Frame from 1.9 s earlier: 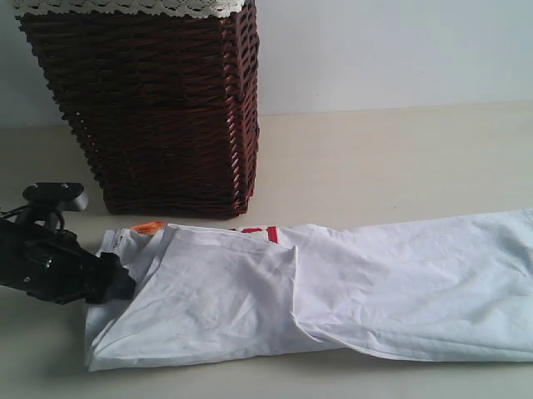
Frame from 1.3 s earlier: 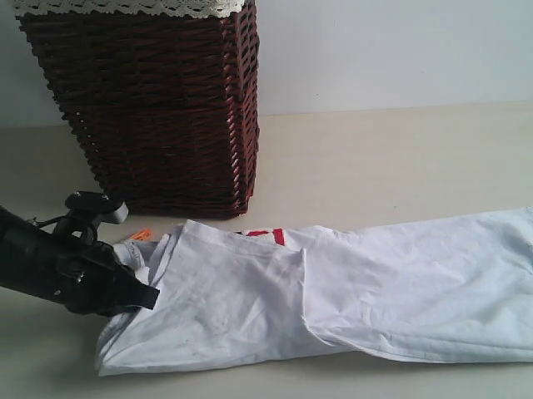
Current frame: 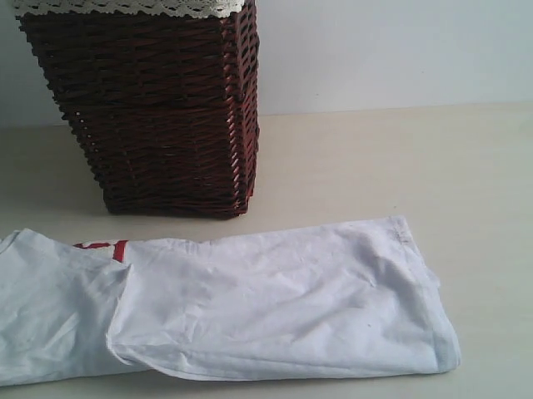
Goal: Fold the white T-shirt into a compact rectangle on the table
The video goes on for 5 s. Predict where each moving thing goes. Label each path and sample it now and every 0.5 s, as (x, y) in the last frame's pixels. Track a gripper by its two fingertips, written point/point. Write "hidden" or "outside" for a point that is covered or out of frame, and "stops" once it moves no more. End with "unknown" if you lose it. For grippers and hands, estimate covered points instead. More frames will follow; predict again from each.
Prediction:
white T-shirt: (218, 306) (209, 303) (201, 299) (200, 272) (219, 268) (255, 288) (297, 298) (322, 300) (342, 302) (350, 303) (350, 303)
robot's left gripper: outside outside outside (54, 137)/(60, 137) (129, 120)/(135, 120) (222, 184)/(228, 186) (357, 196)/(365, 201) (452, 235)/(472, 249) (464, 195)/(518, 243) (435, 311)/(436, 312) outside

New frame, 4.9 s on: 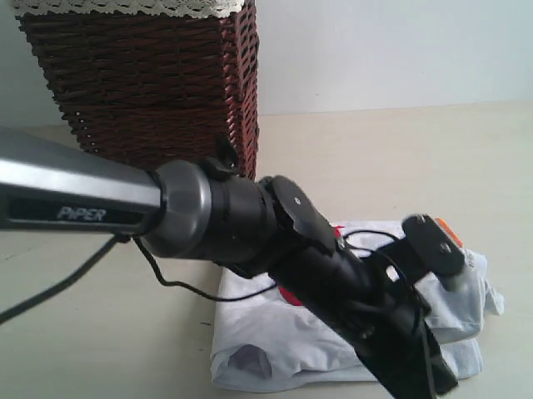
robot's left gripper: (474, 392)/(474, 393) (465, 253)/(466, 254) outside (399, 174)/(400, 174) outside outside outside outside outside stops

